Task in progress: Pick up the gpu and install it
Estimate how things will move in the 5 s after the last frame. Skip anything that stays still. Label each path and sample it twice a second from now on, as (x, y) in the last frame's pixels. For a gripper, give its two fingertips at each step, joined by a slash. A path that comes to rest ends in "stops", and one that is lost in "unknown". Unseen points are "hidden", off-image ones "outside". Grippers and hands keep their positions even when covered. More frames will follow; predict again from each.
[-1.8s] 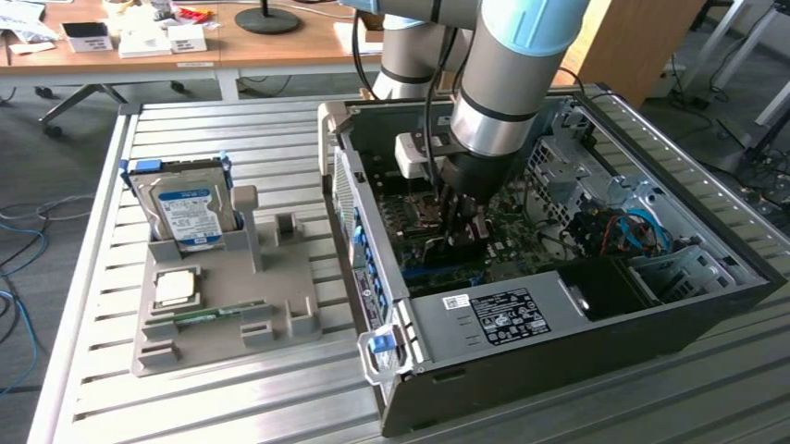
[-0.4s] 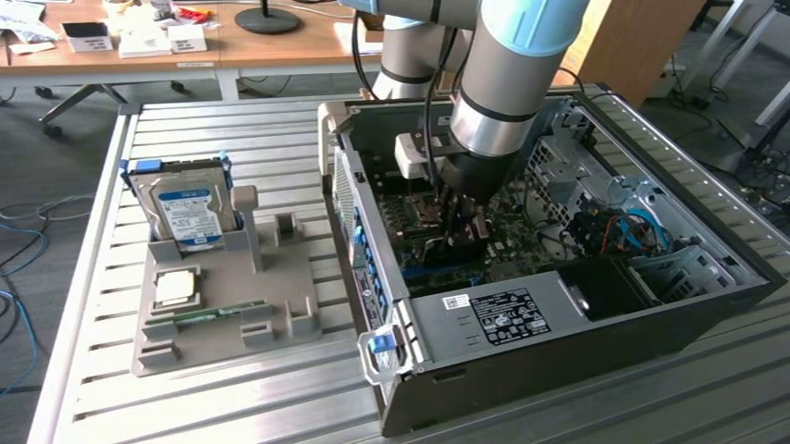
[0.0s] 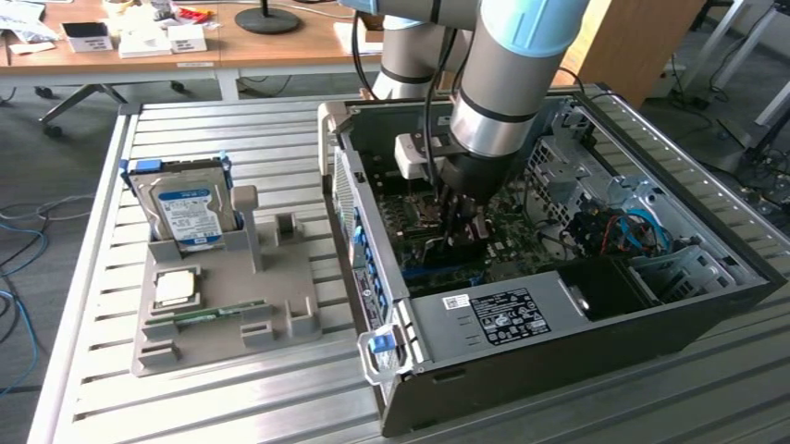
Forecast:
gripper: (441, 240)/(445, 250) (441, 240)/(445, 250) (441, 241)/(445, 251) (441, 241)/(445, 251) (441, 241)/(445, 251) (441, 241)/(445, 251) (440, 240)/(445, 252) (439, 235)/(447, 257) (439, 234)/(447, 256) (441, 228)/(449, 250) (443, 220)/(452, 242)

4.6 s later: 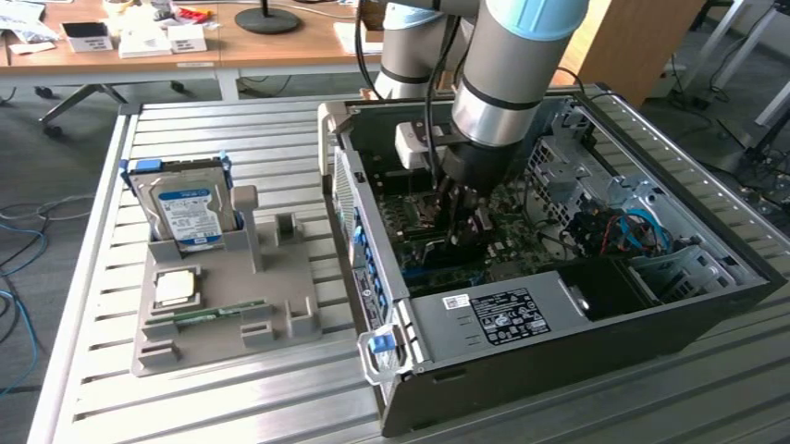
gripper: (441, 226)/(450, 248) (443, 219)/(452, 241) (445, 213)/(454, 235) (445, 213)/(454, 235) (445, 213)/(454, 235) (445, 213)/(454, 235) (446, 216)/(453, 232) (449, 223)/(450, 225) stops

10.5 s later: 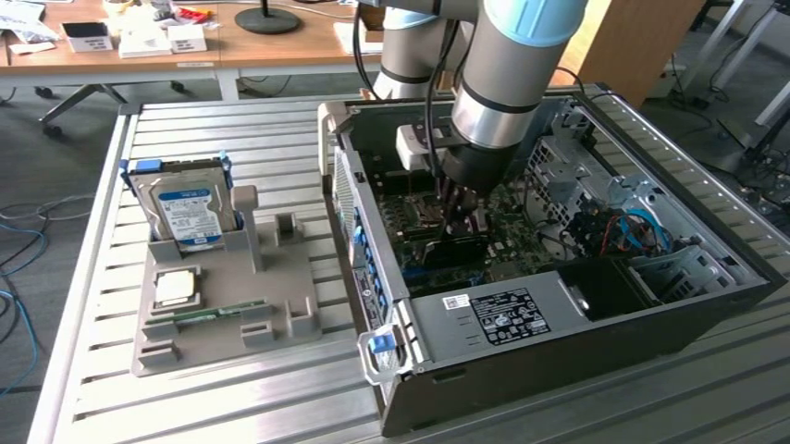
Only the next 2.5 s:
gripper: (444, 238)/(445, 238) (444, 238)/(444, 239) (444, 238)/(444, 239) (445, 234)/(445, 235) (448, 226)/(448, 227) (451, 217)/(451, 217)

